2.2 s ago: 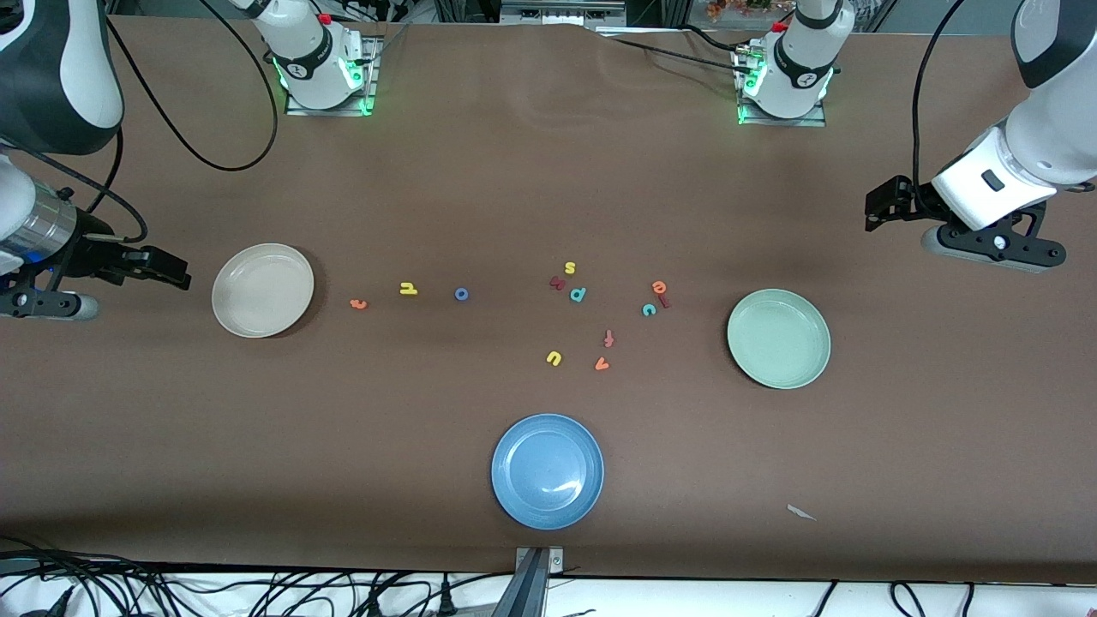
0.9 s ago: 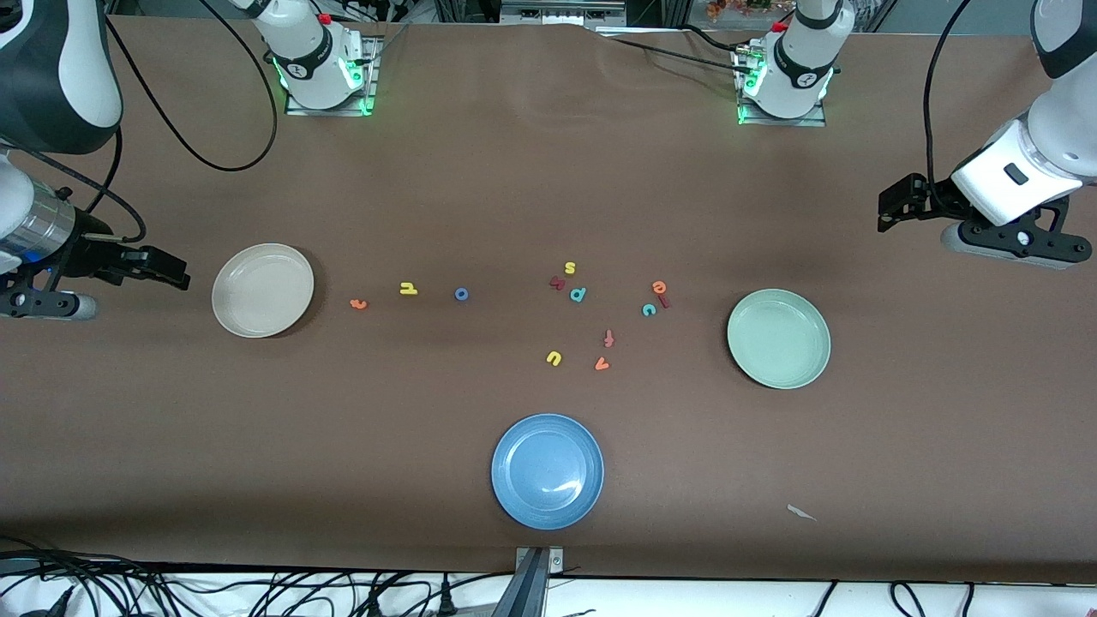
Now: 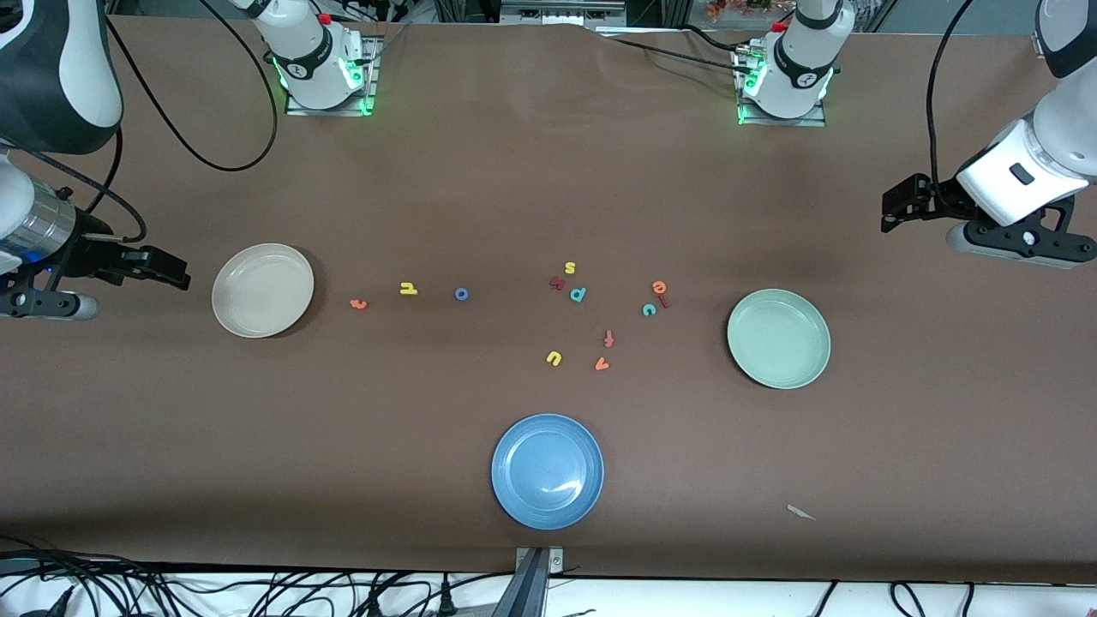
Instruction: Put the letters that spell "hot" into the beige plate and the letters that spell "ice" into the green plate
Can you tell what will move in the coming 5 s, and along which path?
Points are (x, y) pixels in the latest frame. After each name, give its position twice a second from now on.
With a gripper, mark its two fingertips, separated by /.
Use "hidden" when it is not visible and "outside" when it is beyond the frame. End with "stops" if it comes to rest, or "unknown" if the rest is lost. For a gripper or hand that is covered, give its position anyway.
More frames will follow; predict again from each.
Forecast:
robot's right gripper: (126, 280)/(185, 284) (128, 277)/(188, 281) (129, 277)/(189, 281) (128, 277)/(188, 281) (128, 277)/(188, 281) (127, 277)/(187, 281) (127, 277)/(187, 281) (127, 277)/(187, 281) (127, 277)/(187, 281) (127, 277)/(188, 281) (160, 279)/(221, 278)

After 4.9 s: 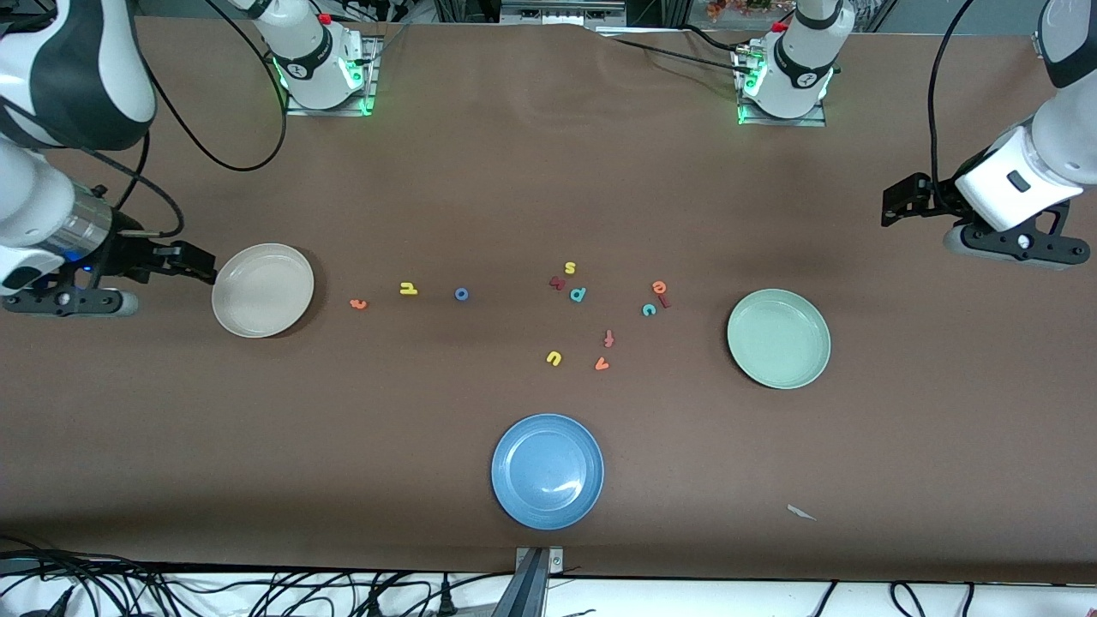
robot's left gripper: (884, 220)/(950, 231) (821, 254)/(877, 267) (745, 279)/(799, 287) (690, 310)/(738, 304) (650, 311)/(678, 302) (659, 301)/(680, 294) (657, 300)/(674, 294) (661, 299)/(666, 297) (670, 303)/(674, 301) (727, 331)/(731, 330) (757, 338)/(762, 338)
robot's right gripper: (152, 278)/(212, 279) (241, 285)/(298, 277) (312, 303)/(358, 282) (335, 303)/(373, 282) (343, 311)/(374, 294) (348, 311)/(371, 298) (351, 310)/(363, 303) (351, 310)/(363, 303) (299, 314)/(312, 309) (233, 298)/(247, 295) (240, 298)/(256, 295)

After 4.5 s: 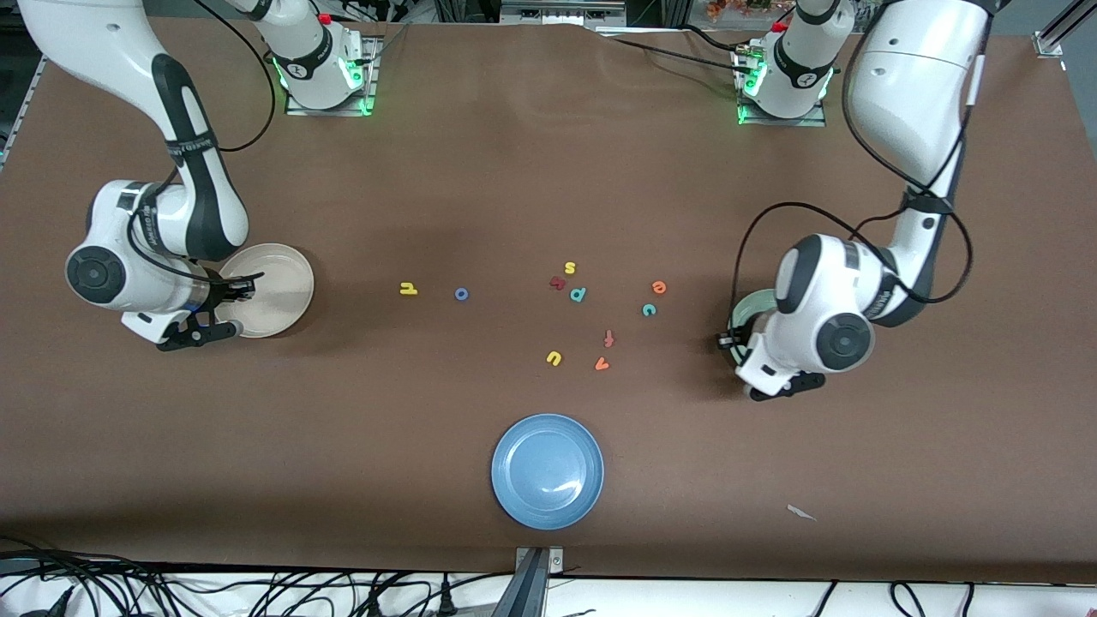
robot's left gripper: (730, 332)/(734, 331) (756, 338)/(762, 338) (730, 344)/(765, 345) (650, 317)/(696, 314) (634, 305)/(659, 302) (634, 304)/(658, 300) (636, 310)/(652, 307) (641, 313)/(654, 311) (692, 331)/(706, 330) (766, 344)/(779, 346) (779, 344)/(794, 346)
robot's right gripper: (234, 298)/(248, 295) (240, 298)/(256, 295) (241, 307)/(282, 296) (318, 299)/(361, 280) (364, 293)/(403, 270) (389, 298)/(415, 263) (400, 300)/(414, 263) (406, 309)/(414, 272) (407, 311)/(412, 277) (409, 303)/(411, 291) (400, 307)/(402, 296)

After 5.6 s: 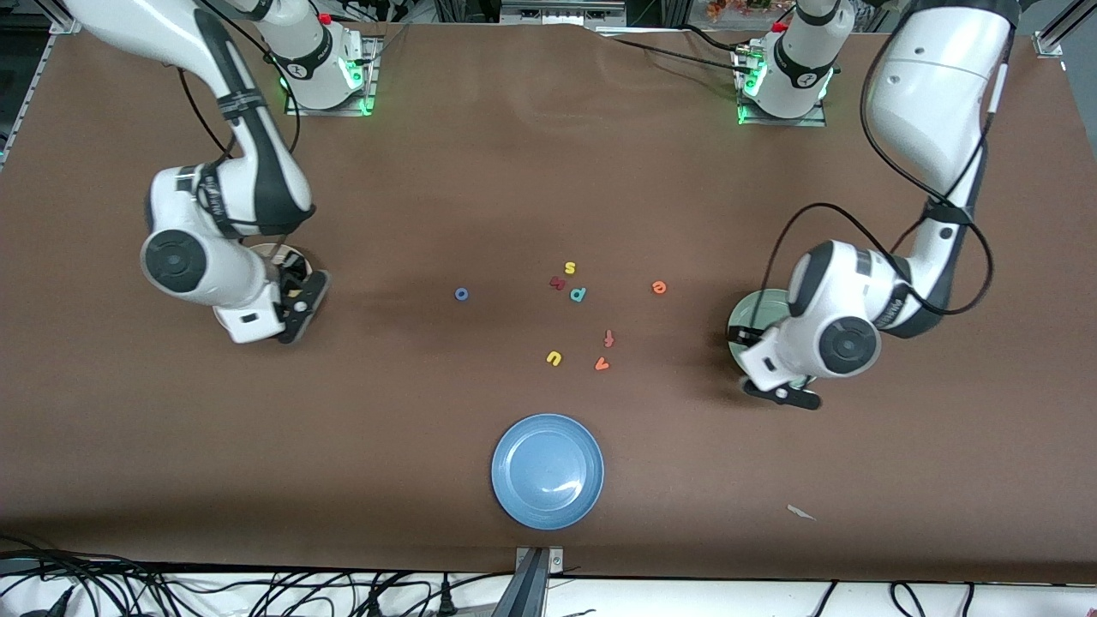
orange letter e: (658, 286) hidden hidden hidden hidden hidden hidden hidden hidden (768, 308) (768, 308)
robot's left gripper: (736, 336)/(782, 347) (682, 313)/(727, 329) (640, 285)/(683, 298) (645, 283)/(673, 292) (654, 286)/(668, 290) (655, 288)/(668, 292) (721, 308)/(735, 312) (776, 314)/(790, 319) (751, 316)/(790, 329) (768, 327)/(814, 340) (768, 333)/(814, 347)
robot's right gripper: (294, 302)/(301, 290) (254, 286)/(262, 277) (266, 281)/(275, 273) (259, 290)/(287, 271) (317, 286)/(352, 274) (373, 279)/(412, 280) (423, 272)/(466, 278) (430, 271)/(470, 277) (437, 281)/(476, 288) (443, 287)/(478, 294) (448, 290)/(476, 295)

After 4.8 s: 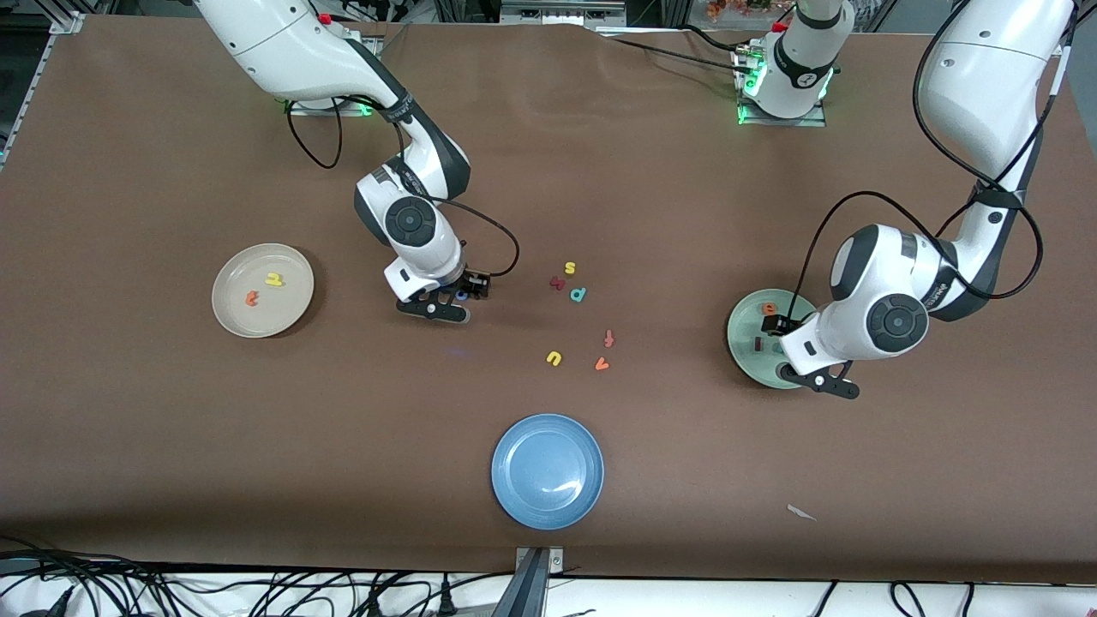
blue letter o: (461, 293) (461, 293) (461, 293) hidden hidden hidden hidden hidden (261, 269) stops
robot's left gripper: (771, 330)/(817, 344) (776, 340)/(826, 355) (831, 340)/(897, 356) (892, 258)/(971, 268) (941, 202)/(1023, 208) (937, 204)/(1018, 212) (926, 209)/(1004, 218) (942, 207)/(1020, 214) (940, 203)/(1017, 209) stops
robot's right gripper: (446, 289)/(478, 295) (449, 290)/(477, 295) (454, 292)/(472, 295) (457, 293)/(469, 295) (432, 296)/(445, 298) (326, 298)/(340, 299) (251, 283)/(264, 281) (250, 266)/(264, 265) (224, 277)/(260, 273) (159, 278)/(209, 272) (107, 273)/(171, 270)

